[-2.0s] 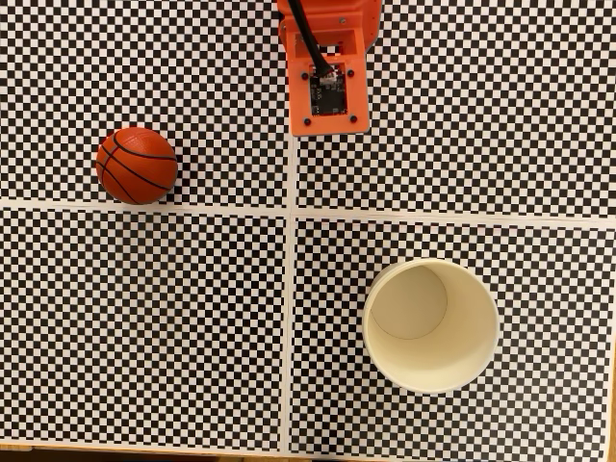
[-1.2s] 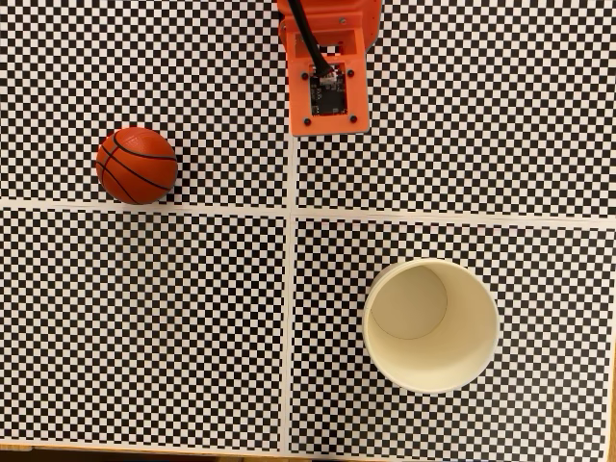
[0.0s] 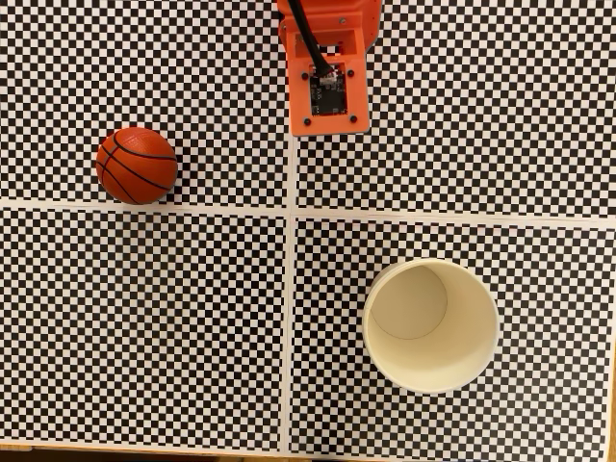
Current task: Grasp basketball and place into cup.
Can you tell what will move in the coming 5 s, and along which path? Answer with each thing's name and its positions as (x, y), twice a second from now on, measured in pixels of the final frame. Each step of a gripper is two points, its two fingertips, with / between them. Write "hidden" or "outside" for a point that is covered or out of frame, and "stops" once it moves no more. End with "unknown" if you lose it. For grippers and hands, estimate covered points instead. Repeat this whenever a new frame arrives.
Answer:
orange robot gripper: (317, 110)/(337, 109) (317, 110)/(337, 109) (307, 120)/(327, 120) (290, 138)/(311, 140) (259, 157)/(280, 162) (231, 152)/(253, 161) (193, 133)/(215, 144) (154, 122)/(176, 135) (119, 141)/(144, 156) (103, 134)/(149, 161) (98, 136)/(162, 181)

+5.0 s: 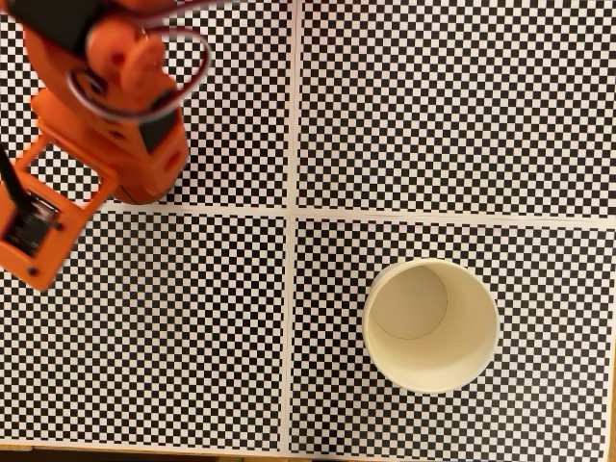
small orange basketball: (137, 166) (137, 166) (137, 169) (137, 172) (136, 181) (127, 216) (120, 244) hidden hidden hidden hidden
orange robot gripper: (98, 136)/(162, 181) (104, 142)/(178, 195) (105, 146)/(174, 195) (107, 150)/(169, 195) (105, 161)/(164, 204) (92, 200)/(157, 244) (102, 237)/(173, 280) (210, 270)/(285, 295) (318, 302)/(397, 309) (388, 325)/(469, 320) (401, 335)/(482, 325)

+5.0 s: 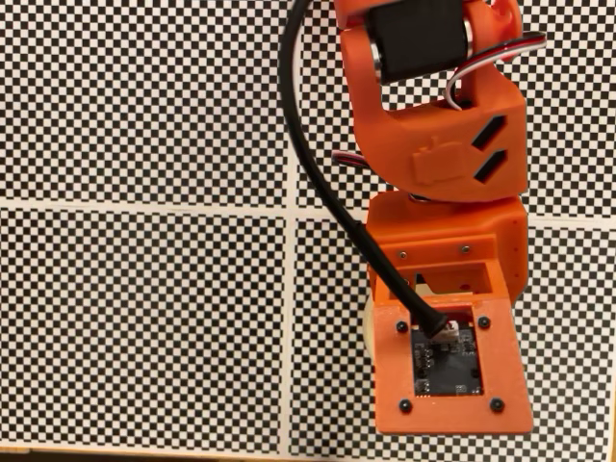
small orange basketball: hidden hidden (428, 346) (425, 335) (422, 323) (420, 318) stops
white paper cup: (430, 325) (430, 325) (432, 327) (435, 334) (437, 340) stops
orange robot gripper: (401, 335)/(482, 325) (384, 358)/(488, 325) (372, 363)/(506, 321) (353, 370)/(446, 348) (334, 378)/(386, 374) (267, 335)/(304, 340) (263, 242)/(299, 247) (269, 189)/(302, 193) (282, 162)/(309, 165) (294, 135)/(316, 137) (303, 124)/(324, 125)

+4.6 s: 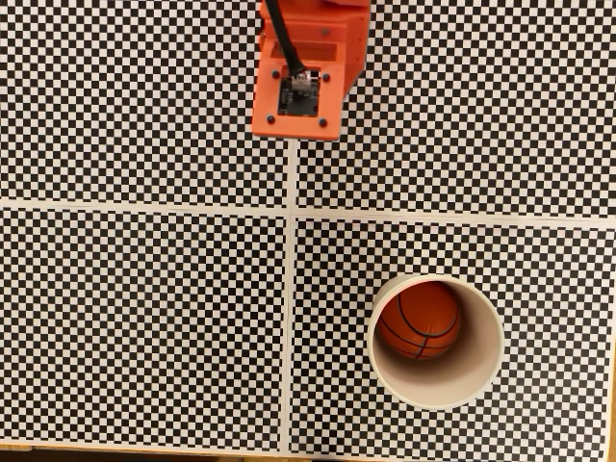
orange robot gripper: (296, 130)/(318, 132) (304, 122)/(325, 123) (312, 114)/(332, 114) (317, 110)/(337, 109) stops

